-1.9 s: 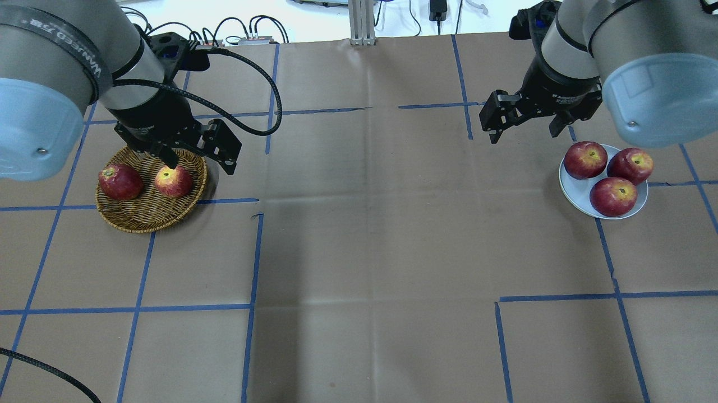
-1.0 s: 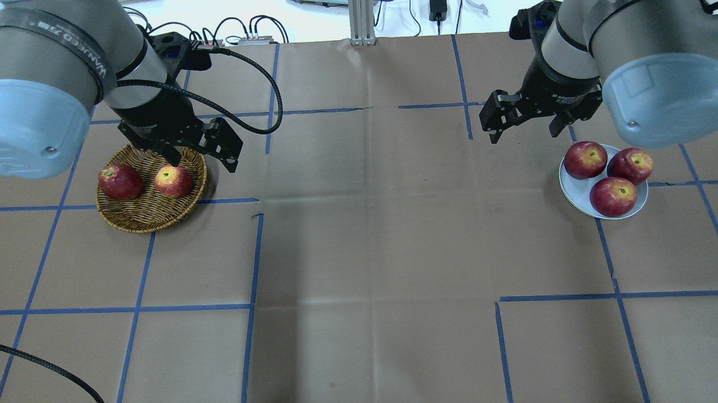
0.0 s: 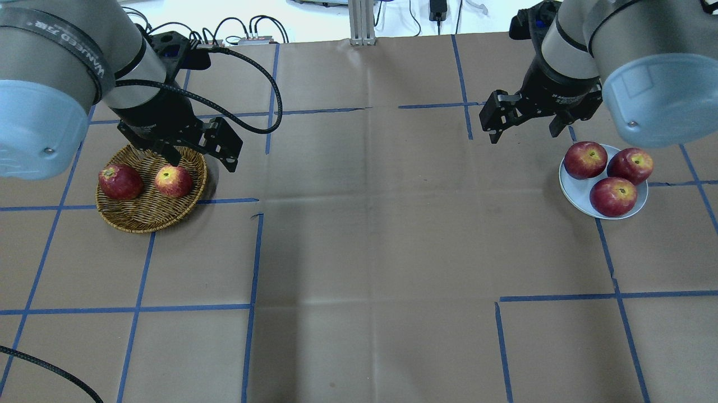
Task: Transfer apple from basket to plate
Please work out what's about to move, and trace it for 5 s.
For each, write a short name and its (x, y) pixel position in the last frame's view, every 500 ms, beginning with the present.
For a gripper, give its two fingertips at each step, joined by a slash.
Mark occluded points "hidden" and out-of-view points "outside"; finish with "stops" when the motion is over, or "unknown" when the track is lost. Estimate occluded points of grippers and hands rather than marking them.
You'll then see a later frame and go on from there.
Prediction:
red-yellow apple: (173, 181) (173, 181) (173, 181) (173, 181) (173, 181) (173, 181) (173, 181) (173, 181) (171, 180) (170, 178) (207, 170)
robot's left gripper: (179, 161)/(230, 165) (179, 161)/(230, 165) (180, 161)/(230, 165) (180, 161)/(231, 165) (180, 161)/(231, 165) (172, 159)/(219, 167) (150, 157)/(188, 165) (151, 163)/(187, 170) (154, 174)/(187, 180) (158, 176)/(184, 180) (182, 164)/(205, 165)

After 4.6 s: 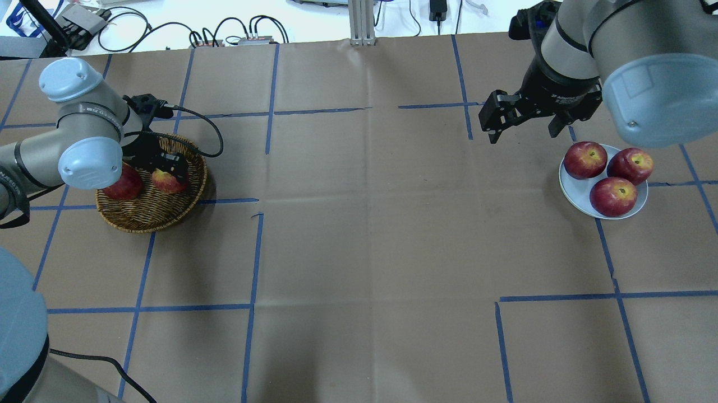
red-yellow apple: (169, 178) (223, 167) (311, 180) (368, 196) (373, 198) (370, 197) stops
robot's left gripper: (159, 173)/(181, 176) (204, 162)/(228, 163) (299, 171)/(325, 171) (354, 189)/(378, 189) (357, 190)/(380, 191) (350, 189)/(374, 191) (342, 182)/(379, 184) (286, 154)/(329, 157) (196, 156)/(250, 157) (216, 166)/(268, 160) (193, 192)/(246, 187)
robot's right gripper: (481, 138)/(533, 133) (481, 138)/(533, 133) (481, 138)/(533, 133) (481, 139)/(533, 133) (481, 139)/(533, 134) (481, 139)/(533, 134) (480, 139)/(532, 134) (478, 137)/(530, 132) (441, 134)/(491, 129) (370, 153)/(414, 150) (345, 174)/(384, 172)

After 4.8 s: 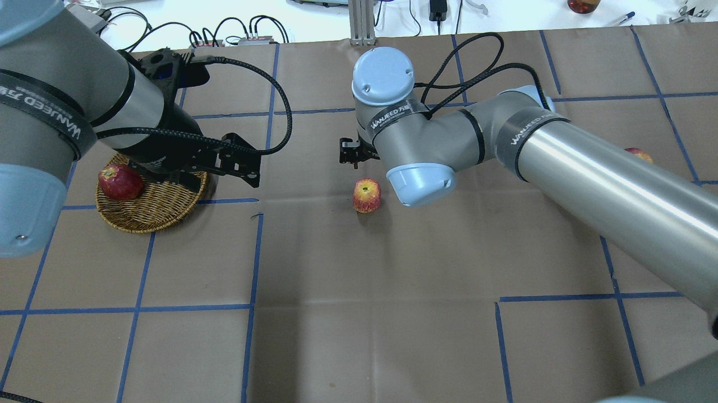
red-yellow apple: (367, 195) (367, 195) (369, 195) (382, 180) (458, 147) (571, 129) (623, 139) (627, 153) (628, 161) stops
robot's left gripper: (201, 183)/(254, 178) (174, 190)/(229, 186) (149, 174)/(206, 172) (139, 171)/(197, 170) (139, 175)/(197, 175) (142, 176)/(200, 176) (145, 177)/(202, 176) (154, 177)/(210, 176) stops
robot's right gripper: (352, 164)/(393, 162) (342, 185)/(380, 183) (349, 199)/(382, 196) (359, 180)/(380, 179) (431, 139)/(455, 138) (545, 128)/(570, 124) (601, 144)/(623, 140) (598, 159)/(620, 154) (596, 160)/(617, 156) (595, 151)/(634, 143) (588, 126)/(634, 117)

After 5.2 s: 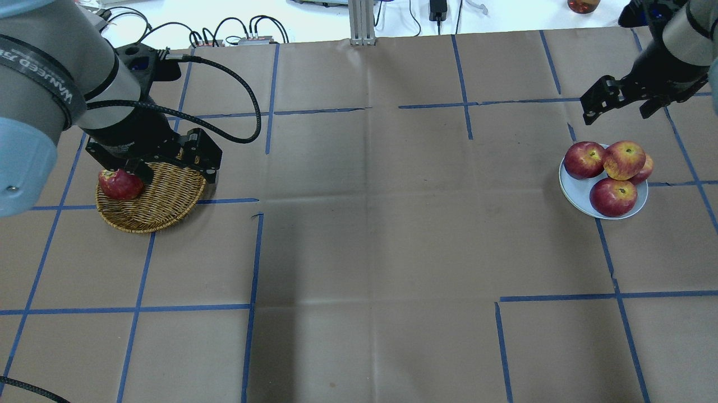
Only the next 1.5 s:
robot's right gripper: (569, 119)/(619, 113) (499, 131)/(554, 128) (491, 130)/(546, 127) (491, 129)/(546, 127)

